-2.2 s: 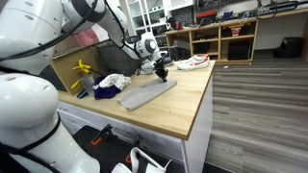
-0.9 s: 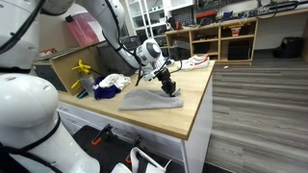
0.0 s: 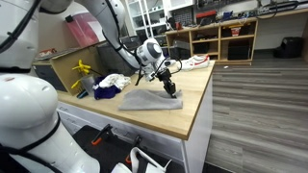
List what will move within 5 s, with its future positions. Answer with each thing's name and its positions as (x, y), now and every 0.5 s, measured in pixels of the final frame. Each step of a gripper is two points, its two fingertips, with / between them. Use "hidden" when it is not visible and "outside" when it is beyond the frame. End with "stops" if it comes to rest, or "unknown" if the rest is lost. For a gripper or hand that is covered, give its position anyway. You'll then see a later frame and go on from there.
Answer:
gripper: (175, 99)/(175, 99) (179, 92)/(179, 92) (161, 82)/(161, 82) (138, 89)/(138, 89) (130, 96)/(130, 96) (128, 101)/(128, 100) (128, 100)/(128, 100) (127, 98)/(127, 98) (127, 93)/(127, 93) (138, 85)/(132, 83) (154, 89)/(143, 85)

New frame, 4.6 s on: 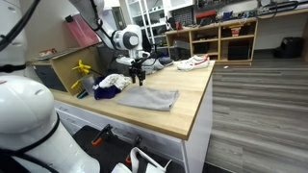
gripper: (141, 85)/(135, 83) (156, 90)/(145, 86) (161, 94)/(150, 91) (170, 93)/(157, 91) (171, 94)/(158, 92) (171, 94)/(158, 92) (176, 96)/(163, 94) (179, 99)/(165, 96) (179, 100)/(165, 96) (178, 101)/(164, 96) (177, 101)/(163, 96)

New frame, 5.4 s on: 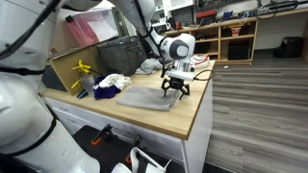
grey towel: (149, 99) (149, 99) (149, 99) (148, 99) (147, 98) (145, 97) (143, 96) (142, 96) (141, 95) (140, 95) (138, 95)
gripper: (180, 101)/(166, 97) (181, 102)/(166, 99) (178, 104)/(164, 101) (170, 104)/(163, 103) (165, 102)/(165, 102) (164, 94)/(164, 94) (159, 92)/(159, 92) (154, 91)/(154, 91) (146, 92)/(146, 92) (139, 95)/(139, 95) (135, 95)/(135, 95)

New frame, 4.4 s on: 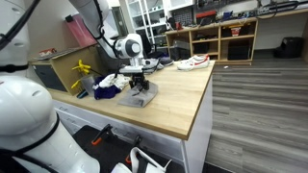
grey towel: (140, 95) (138, 95) (137, 95) (136, 96) stops
gripper: (140, 94)/(140, 94) (136, 95)/(136, 95) (134, 96)/(134, 96) (132, 98)/(132, 98) (132, 97)/(132, 97) (130, 97)/(129, 97) (131, 98)/(123, 97) (145, 81)/(131, 78) (177, 81)/(163, 79) (183, 92)/(169, 89) (184, 92)/(169, 90)

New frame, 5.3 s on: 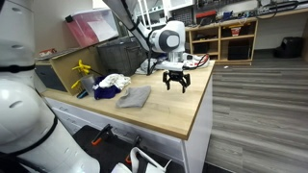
gripper: (184, 92)/(169, 90) (183, 92)/(169, 90) (176, 88)/(162, 86) (167, 86)/(154, 84) (154, 89)/(142, 85) (148, 92)/(135, 88) (145, 98)/(132, 93) (143, 97)/(134, 94) (139, 94)/(137, 94) (141, 96)/(141, 96) (146, 96)/(146, 96)

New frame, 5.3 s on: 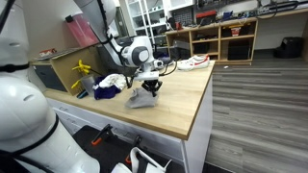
gripper: (155, 96)/(155, 96) (165, 98)/(165, 98) (158, 92)/(158, 92) (151, 95)/(151, 95) (151, 97)/(151, 97) (154, 99)/(154, 99) (151, 102)/(151, 102) (146, 100)/(146, 100) (139, 99)/(139, 99) (132, 95)/(132, 95) (135, 88)/(132, 88)

